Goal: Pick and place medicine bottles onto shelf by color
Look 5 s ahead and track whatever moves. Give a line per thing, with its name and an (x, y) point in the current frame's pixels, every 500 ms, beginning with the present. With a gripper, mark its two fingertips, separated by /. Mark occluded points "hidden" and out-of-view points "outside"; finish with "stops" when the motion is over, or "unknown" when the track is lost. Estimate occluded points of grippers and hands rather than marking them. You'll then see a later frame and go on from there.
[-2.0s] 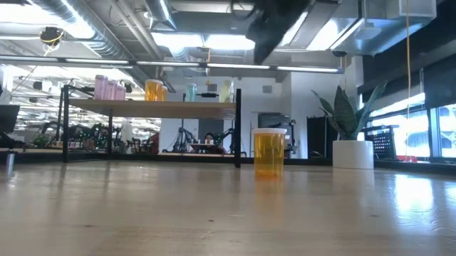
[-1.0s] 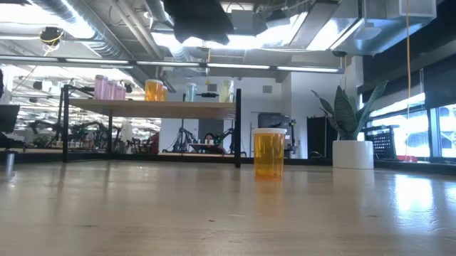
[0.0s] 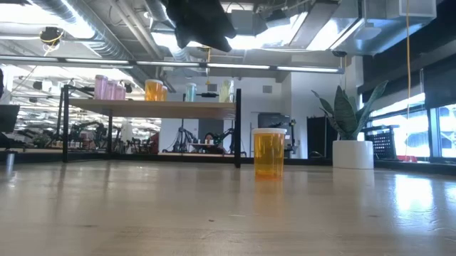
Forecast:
orange pill bottle with white cap: (269, 153) (269, 153) (269, 153) (269, 153) (268, 151) (266, 146) (264, 142) (247, 116) (205, 68) (158, 58) (150, 65)
robot's left gripper: (231, 50)/(235, 38) (243, 84)/(254, 65) (255, 118)/(273, 107) (265, 144)/(285, 141) (266, 143)/(287, 140) (268, 143)/(282, 141) (268, 142)/(279, 140) (252, 116)/(261, 110) (209, 62)/(218, 51) (153, 59)/(165, 54) (146, 67)/(159, 65)
robot's right gripper: outside outside outside outside outside outside outside outside outside outside/(294, 3) outside/(294, 3)

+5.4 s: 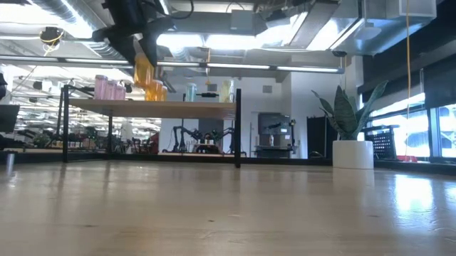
orange pill bottle with white cap: (144, 70) (144, 72) (145, 75) (146, 80) (146, 85) stops
robot's left gripper: (141, 68)/(155, 67) (142, 70)/(156, 68) (142, 73)/(157, 72) (143, 78)/(158, 78) (142, 82)/(157, 82) (139, 82)/(160, 82) (133, 69)/(157, 67) (138, 44)/(152, 37) (136, 18)/outside (138, 25)/(142, 3) (152, 10)/outside
robot's right gripper: outside/(294, 3) outside/(294, 3) outside/(294, 3) outside/(294, 3) outside/(294, 3) outside/(294, 3) outside/(294, 3) outside/(294, 3) outside/(294, 3) outside outside

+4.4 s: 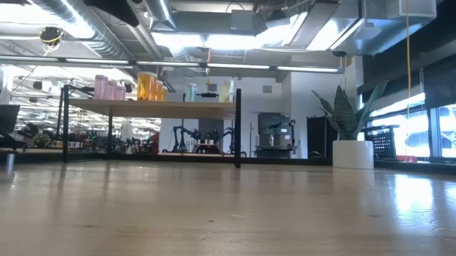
robot's left gripper: (138, 26)/(141, 4) (149, 14)/outside (156, 6)/outside outside outside outside outside stops

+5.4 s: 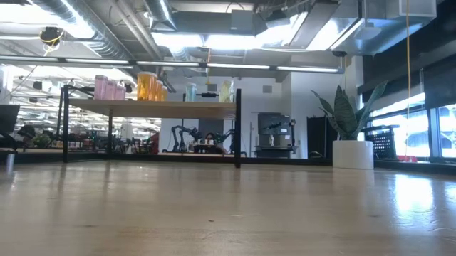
teal pill bottle with white cap: hidden (343, 59) (266, 125) (252, 137) (253, 149) (253, 154) stops
robot's left gripper: outside outside outside outside outside outside outside (164, 2)/outside (232, 51)/(242, 35) (239, 104)/(258, 98) (247, 138)/(266, 141)
robot's right gripper: outside (353, 45)/(345, 57) (269, 115)/(266, 120) (253, 132)/(251, 135) (255, 148)/(253, 150) (251, 145)/(248, 149) (251, 112)/(248, 118) (272, 18)/(265, 32) outside outside outside

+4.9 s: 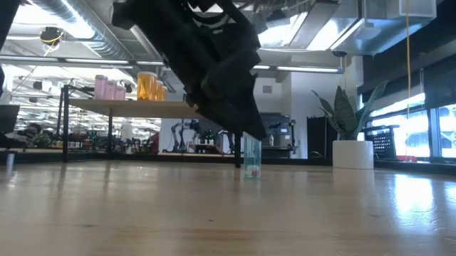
teal pill bottle with white cap: (253, 154) (253, 154) (253, 154) (253, 154) (248, 134) (225, 80) (202, 50) (186, 69) (186, 74) (187, 79) (187, 85)
robot's left gripper: (245, 135)/(264, 137) (250, 139)/(271, 141) (253, 142)/(269, 142) (254, 143)/(264, 144) (256, 138)/(262, 138) (229, 67)/(234, 62) (204, 44)/(209, 39) (186, 66)/(192, 64) (183, 68)/(189, 66) (188, 72)/(194, 72) (186, 77)/(192, 77)

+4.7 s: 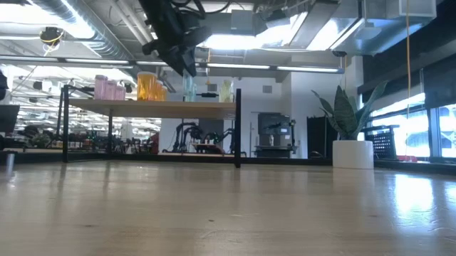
robot's left gripper: (189, 76)/(194, 76) (187, 80)/(193, 80) (187, 82)/(193, 82) (185, 83)/(192, 83) (186, 84)/(193, 83) (184, 84)/(194, 84) (185, 75)/(195, 74) (184, 34)/(191, 27) outside outside outside

